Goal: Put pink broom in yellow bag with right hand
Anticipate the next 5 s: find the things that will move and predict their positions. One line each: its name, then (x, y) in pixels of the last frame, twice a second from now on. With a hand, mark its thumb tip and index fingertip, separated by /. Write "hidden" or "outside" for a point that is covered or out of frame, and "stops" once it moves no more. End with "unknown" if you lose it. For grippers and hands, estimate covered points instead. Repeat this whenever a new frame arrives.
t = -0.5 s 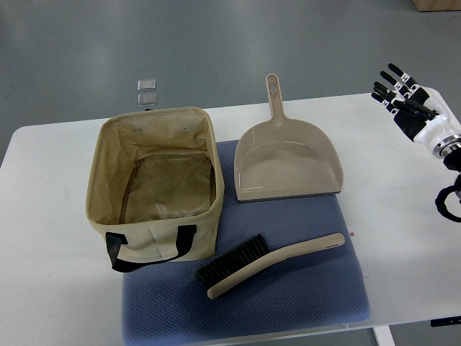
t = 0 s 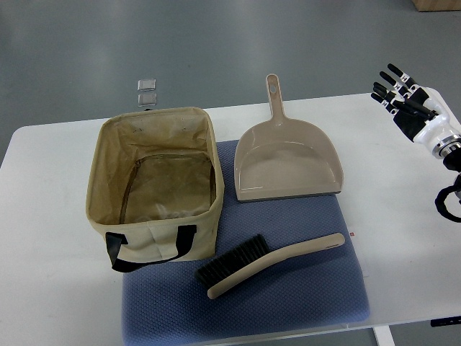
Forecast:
white and black five-fingered robot hand: (395, 103)/(390, 65) (397, 103)/(390, 64) (399, 102)/(391, 63) (401, 101)/(392, 60) (401, 100)/(391, 58) (363, 117)/(356, 69) (323, 193)/(298, 138) (312, 254)/(270, 208) (306, 265)/(268, 236) (303, 265)/(271, 242) (302, 258)/(280, 246)

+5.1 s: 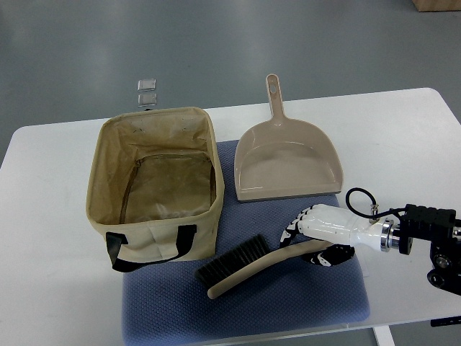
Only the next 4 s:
pink hand broom with black bristles: (265, 262) (265, 246) (272, 214) (293, 126) (259, 87) (192, 131) (168, 151) (172, 156) (172, 156)
white and black five-fingered robot hand: (302, 257)/(280, 247) (303, 233)/(286, 224) (312, 196)/(298, 187) (338, 116)/(326, 105) (305, 73)/(294, 61) (257, 103)/(237, 71) (288, 98)/(275, 39) (339, 77)/(346, 29) (375, 90)/(372, 55)

